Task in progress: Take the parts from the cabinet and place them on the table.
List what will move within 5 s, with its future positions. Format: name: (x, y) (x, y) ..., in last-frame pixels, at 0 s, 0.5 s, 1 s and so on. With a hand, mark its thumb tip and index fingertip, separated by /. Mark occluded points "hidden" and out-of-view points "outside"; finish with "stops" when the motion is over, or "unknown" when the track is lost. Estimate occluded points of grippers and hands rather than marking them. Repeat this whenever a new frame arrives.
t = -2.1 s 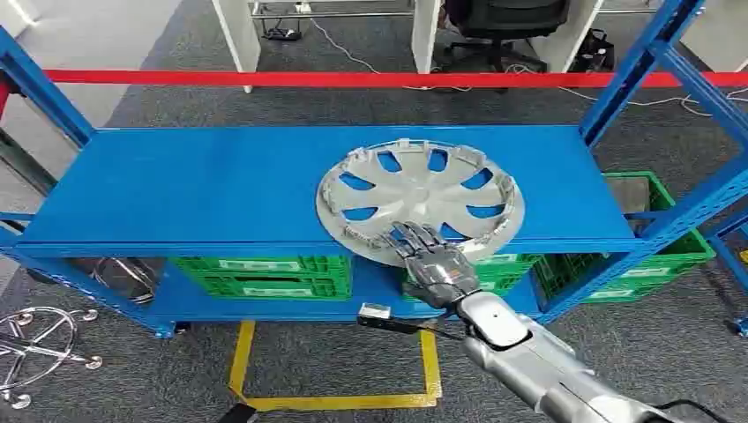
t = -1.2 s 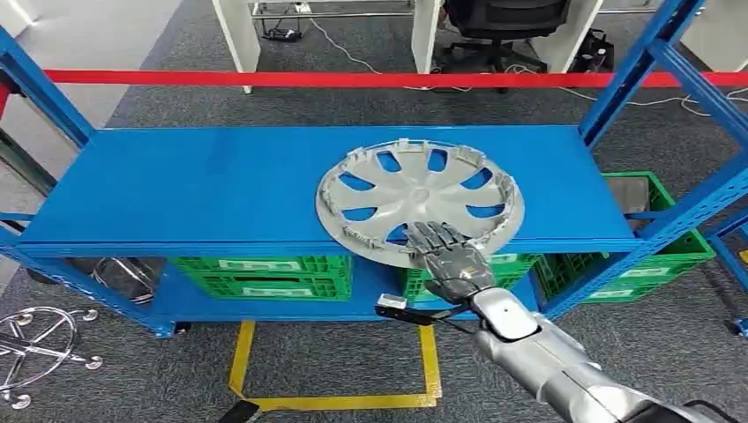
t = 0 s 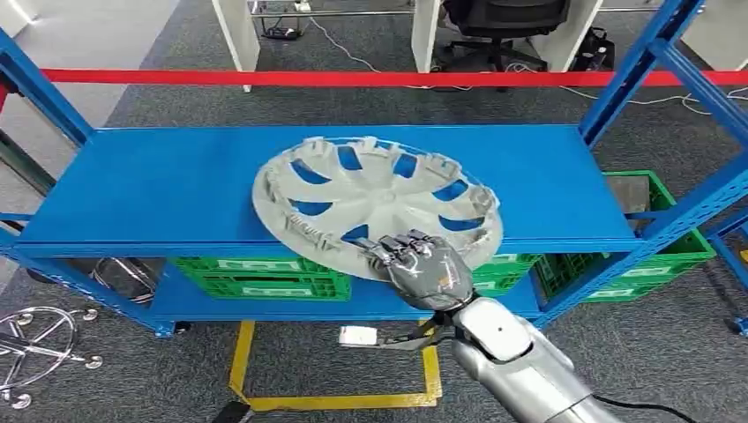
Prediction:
grey plastic hubcap: (378, 209) (350, 186) (323, 162) (316, 168) (321, 171) (333, 169) (345, 166) (363, 164) (406, 161) (449, 158) (482, 161)
right robot hand: (386, 259)/(356, 242) (385, 269)/(347, 250) (383, 279)/(337, 258) (381, 286)/(333, 268) (388, 287)/(341, 269) (395, 283)/(350, 263) (401, 278)/(358, 257) (412, 274)/(371, 251) (440, 272)/(402, 246) (468, 270)/(434, 242) (495, 275)/(464, 246)

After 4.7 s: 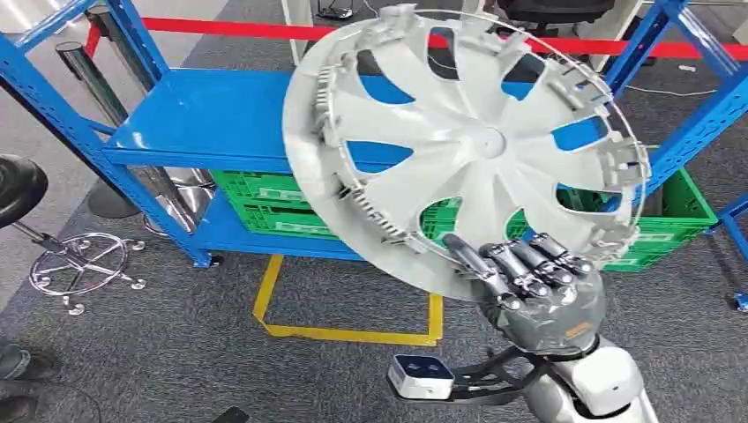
grey plastic hubcap: (466, 157) (493, 164) (520, 171) (547, 178) (515, 178) (483, 179) (465, 179) (467, 180) (476, 192) (529, 209) (559, 211)
roll of tape: hidden hidden hidden hidden hidden (1, 158) (12, 151) (13, 151) (21, 160) (5, 179) hidden
right robot hand: (479, 269)/(446, 240) (506, 280)/(475, 250) (532, 291)/(504, 261) (559, 301)/(533, 271) (534, 296)/(507, 265) (510, 291)/(482, 259) (497, 289)/(466, 258) (495, 289)/(465, 258) (503, 300)/(473, 271) (542, 320)/(518, 287) (563, 324)/(542, 291)
human hand: outside outside outside outside outside outside (26, 141)/(23, 151) (23, 142)/(21, 153) (35, 153)/(27, 164) (22, 174)/(9, 182) outside

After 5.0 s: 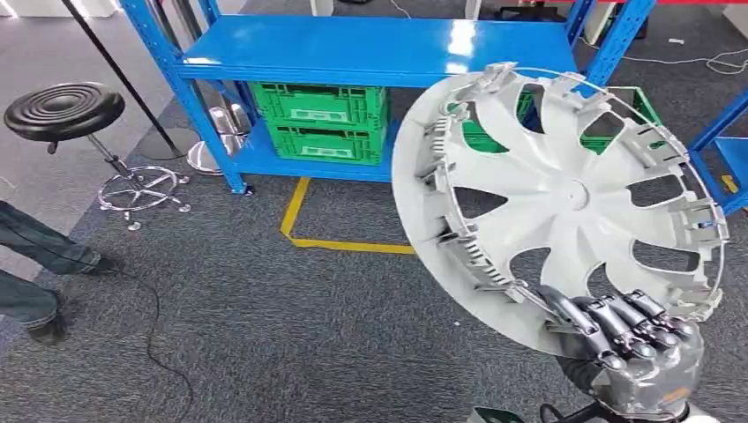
grey plastic hubcap: (559, 211) (566, 210) (572, 211) (570, 213) (527, 206) (515, 201) (515, 202) (517, 204) (520, 204) stops
roll of tape: hidden (25, 168) (71, 140) (103, 103) (80, 132) (23, 166) hidden hidden hidden hidden hidden
right robot hand: (563, 324)/(542, 291) (568, 324)/(550, 290) (573, 324)/(554, 289) (573, 326)/(552, 292) (539, 314)/(515, 280) (529, 308)/(504, 274) (529, 309)/(505, 275) (530, 313)/(505, 279) (533, 313)/(508, 280) (538, 312)/(514, 279) (537, 311)/(514, 278)
human hand: outside (41, 164)/(26, 173) (85, 137)/(74, 145) (117, 98)/(102, 106) (96, 127)/(82, 136) (39, 160)/(24, 169) outside outside outside (4, 173)/(1, 181) (12, 169)/(8, 179)

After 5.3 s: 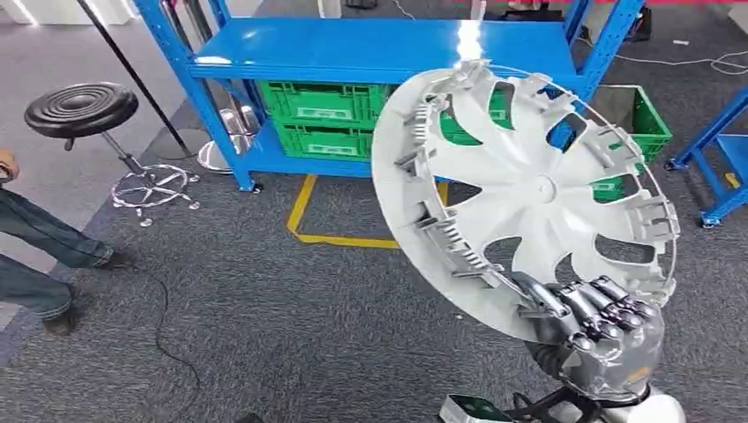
grey plastic hubcap: (525, 202) (515, 201) (518, 201) (515, 200) (513, 199) (511, 196) (506, 196) (510, 193) stops
roll of tape: (2, 174) (6, 153) (12, 139) (23, 125) (30, 115) (28, 116) (36, 107) (34, 109) (41, 107) (48, 104) (54, 101)
right robot hand: (536, 311)/(514, 277) (529, 308)/(506, 275) (531, 308)/(507, 275) (529, 308)/(506, 274) (528, 307)/(504, 273) (525, 305)/(501, 271) (524, 304)/(497, 272) (524, 301)/(497, 269) stops
human hand: (18, 167)/(13, 178) (23, 148)/(18, 158) (27, 136)/(20, 145) (37, 121)/(29, 131) (44, 111)/(35, 120) (42, 112)/(34, 122) (51, 103)/(42, 113) (48, 105)/(40, 114) (55, 102)/(47, 112) (61, 100)/(54, 109) (67, 98)/(60, 107)

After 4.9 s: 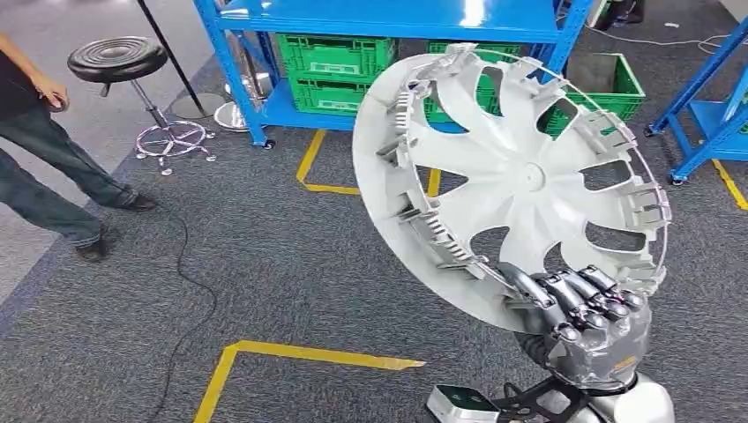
grey plastic hubcap: (512, 190) (512, 190) (508, 190) (503, 189) (498, 187) (497, 187) (492, 188) (491, 187) (486, 190) stops
right robot hand: (526, 300)/(500, 266) (526, 300)/(501, 266) (524, 301)/(498, 268) (520, 301)/(493, 268) (516, 301)/(489, 267) (515, 298)/(489, 264) (511, 298)/(485, 265) (509, 296)/(484, 262) (507, 298)/(481, 265) stops

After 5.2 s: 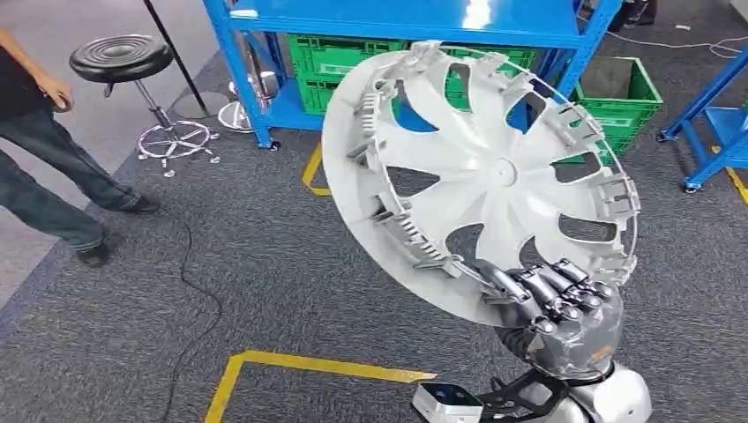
grey plastic hubcap: (480, 187) (483, 186) (481, 191) (482, 190) (478, 187) (484, 171) (517, 146) (510, 149) (496, 152) (490, 153) (489, 152)
right robot hand: (501, 296)/(476, 264) (501, 293)/(478, 259) (502, 296)/(478, 262) (502, 295)/(478, 261) (498, 292)/(471, 260) (495, 280)/(456, 252) (512, 263)/(478, 236) (508, 264)/(475, 235) (501, 268)/(469, 238) stops

